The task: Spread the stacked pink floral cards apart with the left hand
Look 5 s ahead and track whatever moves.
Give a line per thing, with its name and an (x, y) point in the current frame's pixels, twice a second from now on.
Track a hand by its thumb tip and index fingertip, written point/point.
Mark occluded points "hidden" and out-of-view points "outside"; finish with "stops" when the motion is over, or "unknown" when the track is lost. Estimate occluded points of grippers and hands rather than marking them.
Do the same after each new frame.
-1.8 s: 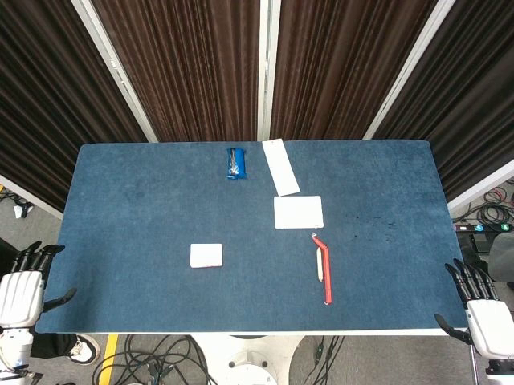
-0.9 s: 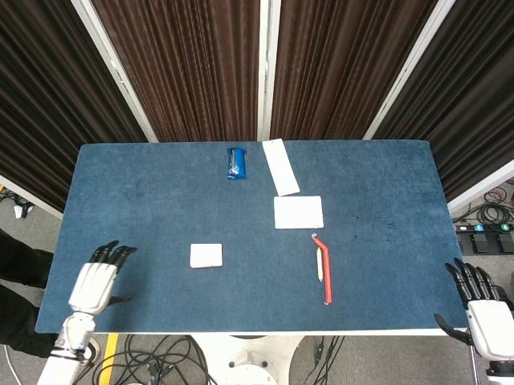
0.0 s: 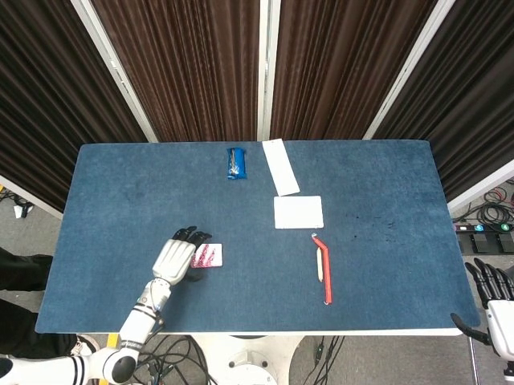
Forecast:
pink floral card: (206, 255) (206, 255) (206, 255) (206, 255) (206, 255) (207, 255) (208, 254) (193, 241) (167, 229) stops
left robot hand: (202, 278)/(211, 236) (204, 274)/(211, 234) (205, 271)/(212, 235) (207, 270)/(213, 236) (207, 269)/(212, 239) (208, 268)/(212, 241) (209, 267)/(212, 241) (193, 254)/(194, 229) (168, 243)/(167, 217) (166, 246)/(164, 209) (185, 262)/(188, 222)

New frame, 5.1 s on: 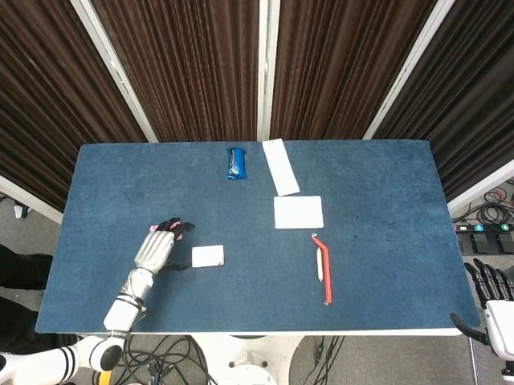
pink floral card: (208, 256) (208, 256) (208, 256) (208, 256) (208, 256) (208, 255) (209, 253) (211, 237) (215, 229) stops
left robot hand: (190, 265)/(194, 226) (208, 271)/(212, 234) (208, 269)/(210, 235) (207, 268)/(209, 235) (208, 268)/(209, 237) (208, 267)/(207, 237) (209, 266)/(207, 237) (212, 249)/(209, 221) (216, 241)/(213, 214) (217, 238)/(213, 205) (191, 241)/(188, 201)
right robot hand: (451, 314)/(465, 263) (452, 314)/(466, 263) (453, 314)/(468, 263) (454, 314)/(469, 263) (455, 313)/(470, 263) (455, 313)/(470, 263) (455, 313)/(470, 263) (455, 313)/(470, 263) (458, 313)/(473, 264) (461, 314)/(477, 264) (455, 314)/(470, 264)

